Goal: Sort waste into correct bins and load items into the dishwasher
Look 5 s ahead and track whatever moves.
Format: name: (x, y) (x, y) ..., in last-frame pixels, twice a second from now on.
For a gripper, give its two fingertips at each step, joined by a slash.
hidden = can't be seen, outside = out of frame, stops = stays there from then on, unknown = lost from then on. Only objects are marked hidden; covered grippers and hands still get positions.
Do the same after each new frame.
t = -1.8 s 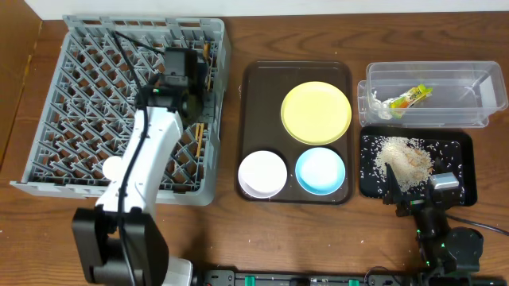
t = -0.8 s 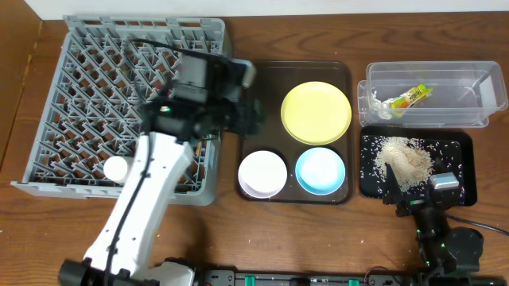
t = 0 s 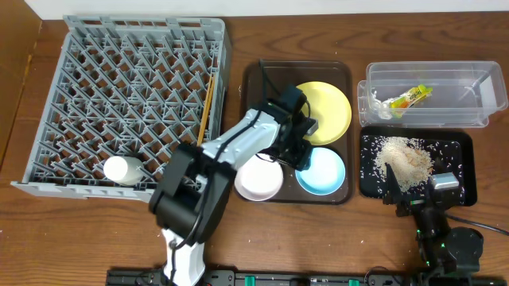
light blue bowl: (320, 171) (278, 141) (237, 110) hidden (157, 74) (170, 74) (173, 78) stops
robot's left gripper: (299, 163)/(311, 168) (303, 160)/(305, 161) (198, 99)/(200, 99) (130, 68)/(131, 68) (149, 71)/(150, 72) (157, 71)/(158, 71) (159, 70)/(160, 70) (162, 77)/(163, 78) (161, 74)/(162, 74) (157, 74)/(158, 74) (156, 75)/(157, 75)

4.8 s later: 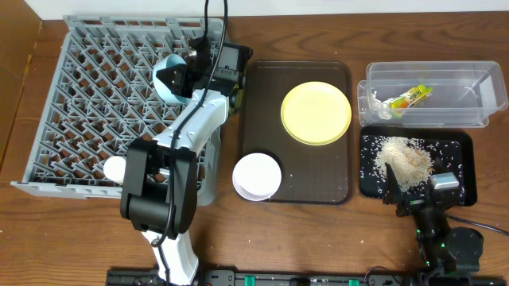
light blue bowl: (170, 79) (175, 79) (179, 80) (186, 84) (196, 96) stops
pinkish white bowl: (257, 176) (257, 176) (257, 176) (257, 176) (257, 176) (257, 176) (257, 176) (259, 176) (280, 169) (307, 161) (307, 161)
robot's left gripper: (157, 74)/(158, 75) (153, 73)/(154, 74) (154, 72)/(155, 72) (178, 74)/(183, 77) (215, 93)/(228, 101) (260, 104)/(279, 112) (260, 148)/(275, 150) (249, 157)/(260, 157) (307, 160)/(317, 162) (278, 152)/(296, 155) (286, 163)/(298, 166)

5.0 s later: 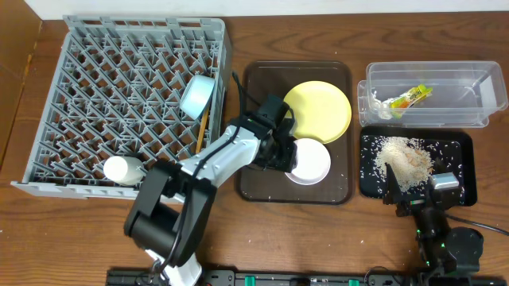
pinkish white bowl: (307, 161) (255, 144) (202, 127) (161, 114) (163, 119) (174, 129) (186, 138) (186, 143) stops
yellow plate: (316, 113) (316, 113) (316, 113) (316, 113) (316, 113) (316, 113) (316, 113) (316, 113) (316, 113) (326, 115) (273, 84)
robot's left gripper: (286, 163)/(298, 166) (264, 152)/(265, 153) (163, 114)/(165, 113) (143, 117)/(144, 117) (144, 126)/(145, 126) (162, 135)/(168, 137) (204, 144)/(219, 144) (271, 103)/(294, 104) (283, 125)/(299, 123) (297, 124)/(298, 123) (237, 80)/(238, 80)

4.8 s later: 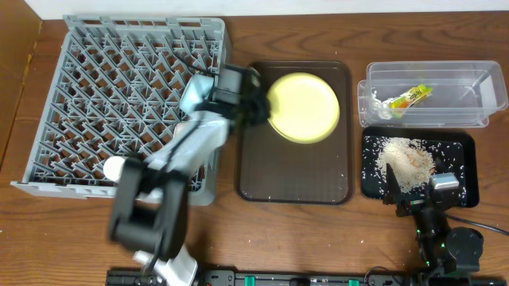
yellow plate: (302, 108) (233, 75) (184, 87) (135, 99) (142, 98) (150, 101) stops
robot's left gripper: (268, 105)/(269, 105) (163, 79)/(164, 78) (96, 96)/(97, 95) (86, 101)/(87, 101) (105, 90)/(107, 90) (150, 101)/(172, 103) (223, 119)/(251, 127) (246, 129)/(284, 147) (196, 102)/(243, 116) (171, 144)/(215, 153) (183, 159)/(223, 166)

